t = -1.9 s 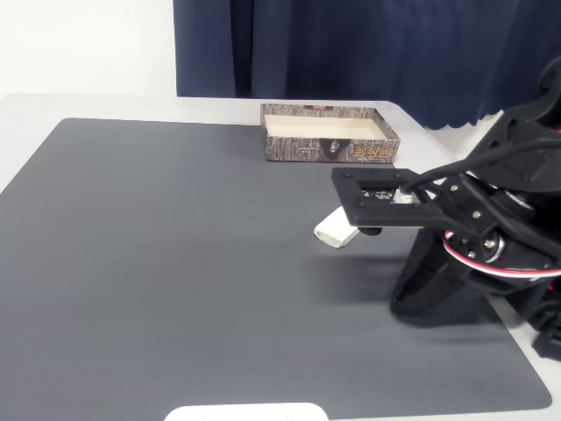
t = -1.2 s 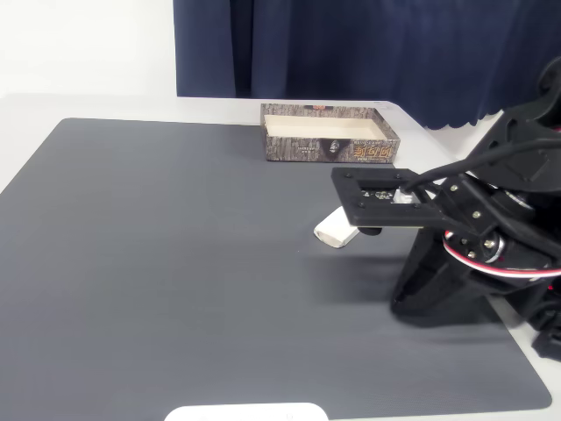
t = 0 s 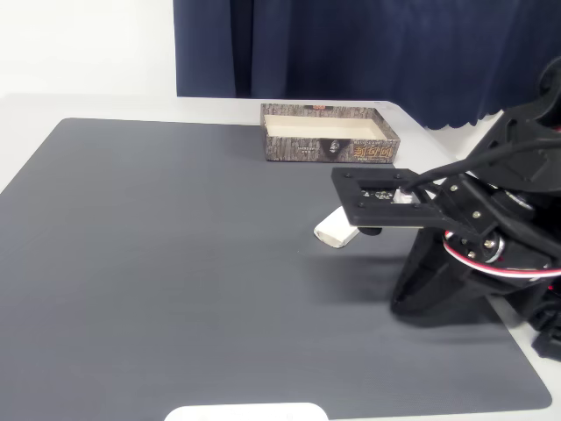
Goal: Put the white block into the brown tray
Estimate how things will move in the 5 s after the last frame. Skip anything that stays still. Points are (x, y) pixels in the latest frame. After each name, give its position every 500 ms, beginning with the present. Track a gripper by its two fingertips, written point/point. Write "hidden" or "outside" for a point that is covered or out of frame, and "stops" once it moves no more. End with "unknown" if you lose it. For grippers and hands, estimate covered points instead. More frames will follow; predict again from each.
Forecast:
black robot gripper: (393, 303)/(395, 310) (393, 303)/(395, 310) (393, 303)/(395, 310) (394, 302)/(396, 309) (391, 282)/(393, 288) (381, 236)/(384, 241) (360, 198)/(363, 202) (347, 194)/(351, 198) (344, 195)/(349, 198) (340, 193)/(354, 198) (334, 194)/(363, 208)

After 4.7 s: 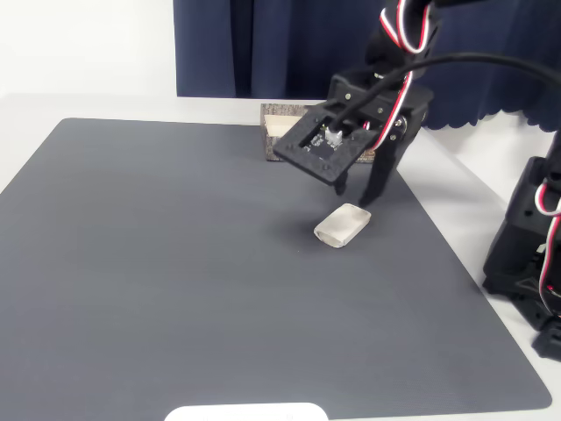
white block: (343, 225) (343, 225) (343, 225) (343, 225) (343, 225) (343, 225) (343, 225) (342, 226) (339, 224) (327, 183) (326, 127)
black robot gripper: (338, 193)/(363, 205) (330, 194)/(363, 210) (322, 196)/(364, 215) (320, 201)/(370, 223) (322, 210)/(376, 236) (322, 218)/(371, 242) (325, 221)/(362, 242) (328, 223)/(357, 240) (327, 222)/(353, 237) (316, 181)/(336, 195) (317, 124)/(326, 138)

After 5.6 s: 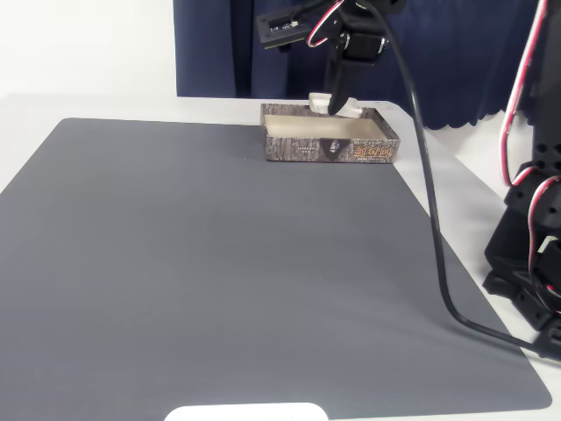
white block: (335, 105) (328, 120) (324, 131) (325, 134) (323, 139) stops
black robot gripper: (330, 102)/(331, 113) (322, 115)/(324, 127) (317, 124)/(320, 137) (318, 126)/(324, 140) (318, 122)/(329, 138) (321, 113)/(325, 123) (328, 127)/(330, 133) (377, 176)/(380, 183) (421, 235)/(426, 243) (407, 262)/(411, 270) (392, 288)/(396, 296)

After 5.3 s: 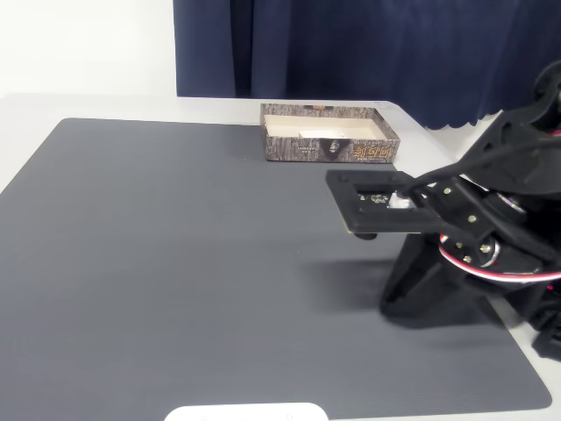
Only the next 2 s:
black robot gripper: (382, 306)/(386, 314) (392, 303)/(395, 311) (390, 297)/(393, 305) stops

